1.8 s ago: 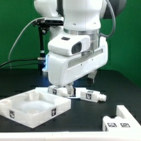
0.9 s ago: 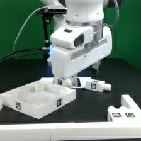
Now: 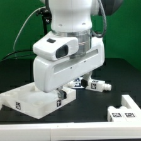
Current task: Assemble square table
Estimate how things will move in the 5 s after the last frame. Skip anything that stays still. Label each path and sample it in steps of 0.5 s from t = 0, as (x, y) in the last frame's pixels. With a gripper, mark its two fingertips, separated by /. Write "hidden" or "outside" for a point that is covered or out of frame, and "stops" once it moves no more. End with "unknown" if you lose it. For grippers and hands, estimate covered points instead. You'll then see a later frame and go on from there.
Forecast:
white table leg: (116, 116) (116, 116) (116, 116) (116, 116) (116, 116) (108, 115) (100, 114) (95, 114) (95, 114) (94, 113) (88, 108)
gripper: (64, 98)/(82, 87) (78, 103)/(103, 97) (79, 105)/(105, 99) (86, 113)/(115, 110) (88, 117)/(117, 115) (89, 120)/(117, 117) (76, 119)/(103, 115) (72, 114)/(99, 110) (83, 116)/(110, 111) (82, 121)/(105, 118) (84, 117)/(96, 115)

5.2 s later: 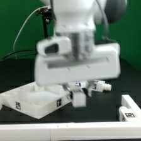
white table leg: (78, 97) (69, 89) (32, 68) (29, 70) (6, 75) (7, 79) (9, 82) (11, 84) (12, 85) stops
gripper: (69, 95)/(80, 94) (63, 91)/(75, 90) (25, 68)/(37, 67) (24, 71)/(35, 70) outside/(10, 74) (3, 81)/(12, 80) (3, 83)/(12, 82) (6, 87)/(15, 86) (4, 82)/(21, 80) (13, 75)/(36, 73) (24, 77)/(46, 75)

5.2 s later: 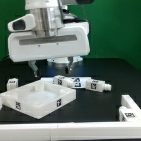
white table leg: (129, 116) (129, 116) (129, 116) (129, 116) (129, 116) (129, 116) (123, 115) (108, 113) (101, 113) (98, 113) (100, 112)
gripper: (40, 76)/(64, 74) (41, 77)/(66, 75) (63, 84)/(89, 82) (80, 97)/(108, 95) (86, 101)/(114, 98) (102, 113)/(130, 111) (101, 117)/(129, 114) (83, 112)/(109, 110) (81, 104)/(108, 102) (88, 114)/(115, 113) (95, 117)/(110, 116)

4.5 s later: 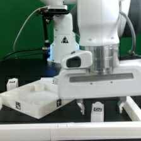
white table leg: (98, 113) (100, 112) (88, 97) (73, 81) (62, 75) (42, 72) (33, 73) (29, 76) (27, 78) (28, 79) (30, 80)
gripper: (88, 114)/(115, 113) (95, 117)/(110, 116) (80, 97)/(92, 96) (70, 85)/(81, 85) (48, 71)/(57, 71) (41, 72)/(50, 72) (29, 74)/(38, 74) (22, 76)/(31, 76) (20, 79)/(28, 80) (20, 80)/(28, 80) (35, 82)/(43, 82)

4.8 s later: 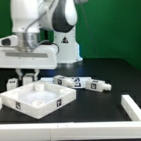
white square tabletop: (38, 98) (40, 99) (41, 99) (42, 100) (44, 100) (44, 100) (44, 100) (44, 100) (44, 100) (51, 102) (68, 107)
white table leg: (28, 80) (32, 81) (36, 82) (40, 83) (40, 83) (40, 83) (40, 83) (40, 83) hidden hidden hidden
gripper: (23, 80)/(31, 81) (40, 84)/(48, 84) (34, 84)/(43, 84) (32, 80)/(50, 79) (26, 75)/(47, 71) (21, 80)/(43, 77) (19, 81)/(42, 76) (9, 94)/(33, 89) (8, 106)/(31, 101) (16, 105)/(24, 103) (37, 105)/(39, 105)

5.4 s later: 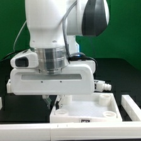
white square tabletop: (86, 111) (87, 111) (92, 112) (98, 112) (100, 112) stops
gripper: (53, 110)/(55, 110) (54, 111)/(56, 111) (67, 114)/(69, 114) (65, 114)/(71, 114) (69, 88)/(95, 88) (73, 85)/(98, 83) (72, 81)/(96, 79) (89, 78)/(110, 77) (89, 80)/(109, 77) (90, 78)/(108, 75) (95, 85)/(108, 79)

